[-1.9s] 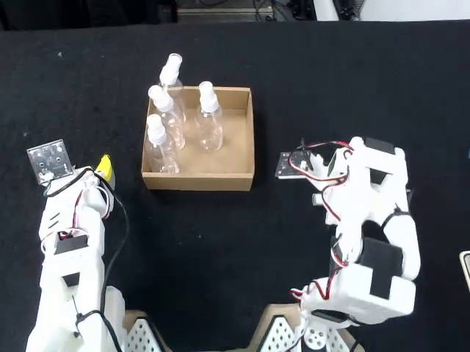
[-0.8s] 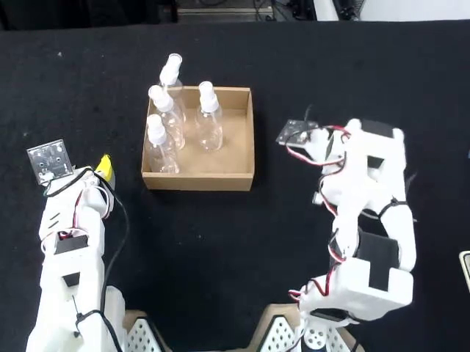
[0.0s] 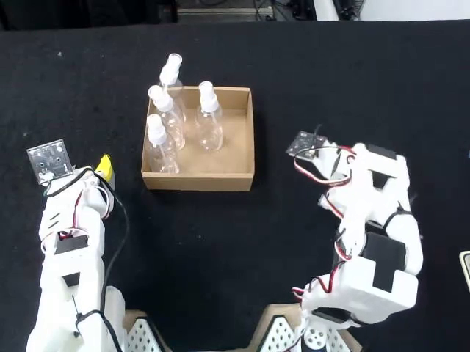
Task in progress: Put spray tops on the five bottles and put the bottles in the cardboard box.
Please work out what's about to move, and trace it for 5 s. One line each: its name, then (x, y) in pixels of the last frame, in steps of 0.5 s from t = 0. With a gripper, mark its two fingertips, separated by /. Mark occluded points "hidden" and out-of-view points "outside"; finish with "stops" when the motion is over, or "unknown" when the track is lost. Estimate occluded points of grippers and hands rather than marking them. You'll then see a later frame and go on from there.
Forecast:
clear plastic bottle: (348, 252) (348, 252) (348, 252) (348, 252) (348, 252) (348, 252) (348, 252) (350, 251) (384, 245) (387, 241) (386, 241)
right gripper: (341, 205)/(347, 194) (300, 200)/(308, 189) (259, 194)/(269, 185) (208, 231)/(220, 217) (252, 215)/(269, 204) (306, 208)/(330, 205) (339, 225)/(369, 228) (342, 239)/(373, 238) (375, 253)/(397, 233) (377, 251)/(398, 230) (374, 245)/(397, 228)

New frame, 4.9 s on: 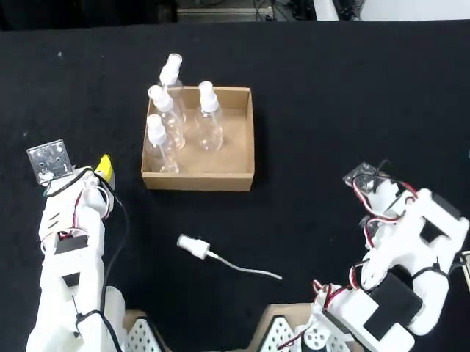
clear plastic bottle: (386, 241) hidden (322, 200) stops
white spray top with tube: (216, 256) (216, 256) (216, 256) (216, 256) (216, 256) (216, 256) (216, 256) (216, 256) (216, 256) (217, 251) (207, 251)
left gripper: (78, 168)/(107, 155) (78, 168)/(107, 155) (78, 168)/(107, 155) (76, 170)/(105, 157) (64, 168)/(93, 155) (69, 173)/(98, 162) (106, 200)/(136, 203) (156, 225)/(181, 242) (190, 232)/(214, 251) (192, 235)/(212, 254) (189, 236)/(197, 248)
right gripper: (375, 251)/(397, 230) (369, 229)/(397, 221) (308, 187)/(339, 185) (300, 183)/(334, 180) (301, 179)/(336, 178) stops

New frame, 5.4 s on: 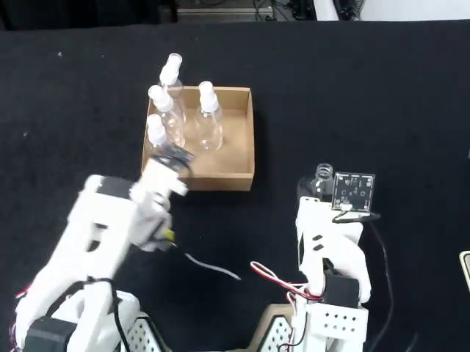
clear plastic bottle: (320, 198) (320, 198) (320, 199) (320, 199) (320, 199) (320, 199) (320, 199) (299, 190) (277, 180) (268, 176) (268, 175)
white spray top with tube: (178, 248) (94, 235) (79, 228) (79, 227) (58, 231) (32, 237) (6, 242) (73, 169) (141, 95) (193, 72) (229, 74)
left gripper: (163, 227)/(173, 239) (79, 221)/(85, 234) (51, 218)/(63, 210) (52, 222)/(59, 208) (38, 206)/(44, 192) (19, 185)/(25, 171) (0, 163)/(6, 150) (61, 113)/(83, 108) (122, 64)/(160, 65) (173, 48)/(214, 55) (211, 49)/(248, 57)
right gripper: (303, 178)/(338, 178) (303, 178)/(338, 178) (303, 179)/(338, 179) (303, 180)/(338, 180) (303, 180)/(338, 180) (303, 180)/(338, 180) (303, 180)/(338, 180) (279, 173)/(314, 169) (256, 166)/(291, 158) (246, 161)/(281, 153) (245, 160)/(280, 152)

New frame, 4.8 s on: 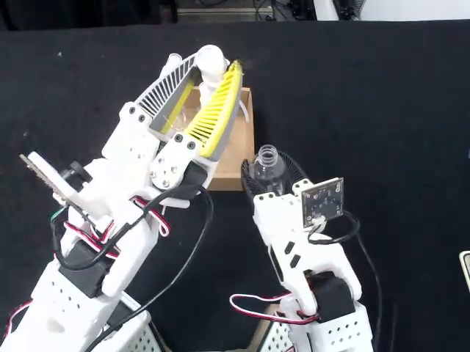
clear plastic bottle: (268, 175) (268, 175) (269, 176) (270, 176) (270, 177) (270, 177) (270, 171) (260, 160) (235, 142) (232, 144) (228, 146)
white spray top with tube: (219, 77) (244, 70) (250, 81) (257, 92) (263, 106) (266, 128) (270, 140) (260, 138) (231, 120) (229, 124) (226, 127)
left gripper: (198, 53)/(238, 62) (229, 43)/(263, 51) (236, 53)/(270, 63) (243, 63)/(277, 76) (250, 77)/(284, 92) (257, 104)/(288, 118) (160, 100)/(199, 103) (81, 112)/(121, 105) (69, 161)/(98, 148) stops
right gripper: (245, 160)/(280, 152) (245, 160)/(280, 152) (246, 161)/(281, 152) (247, 161)/(281, 153) (248, 162)/(282, 153) (248, 162)/(282, 153) (247, 151)/(283, 142) (237, 137)/(273, 127) (211, 124)/(246, 114) (209, 123)/(241, 114) (206, 122)/(236, 114)

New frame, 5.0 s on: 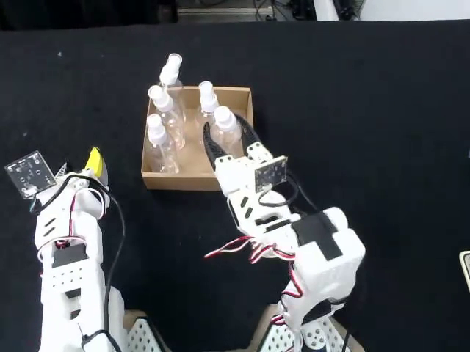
left gripper: (67, 162)/(95, 147) (67, 162)/(95, 147) (67, 162)/(95, 147) (67, 162)/(95, 147) (67, 162)/(95, 147) (67, 162)/(95, 147) (67, 162)/(95, 147) (73, 168)/(93, 157) (81, 175)/(90, 171) (92, 202)/(99, 199) (95, 218)/(102, 215)
right gripper: (206, 122)/(236, 114) (207, 130)/(235, 121) (206, 132)/(234, 122) (206, 133)/(235, 121) (208, 133)/(240, 120) (209, 128)/(248, 114) (201, 97)/(248, 80) (230, 135)/(262, 125) (269, 192)/(279, 191) (278, 207)/(287, 207) (286, 221)/(294, 221)

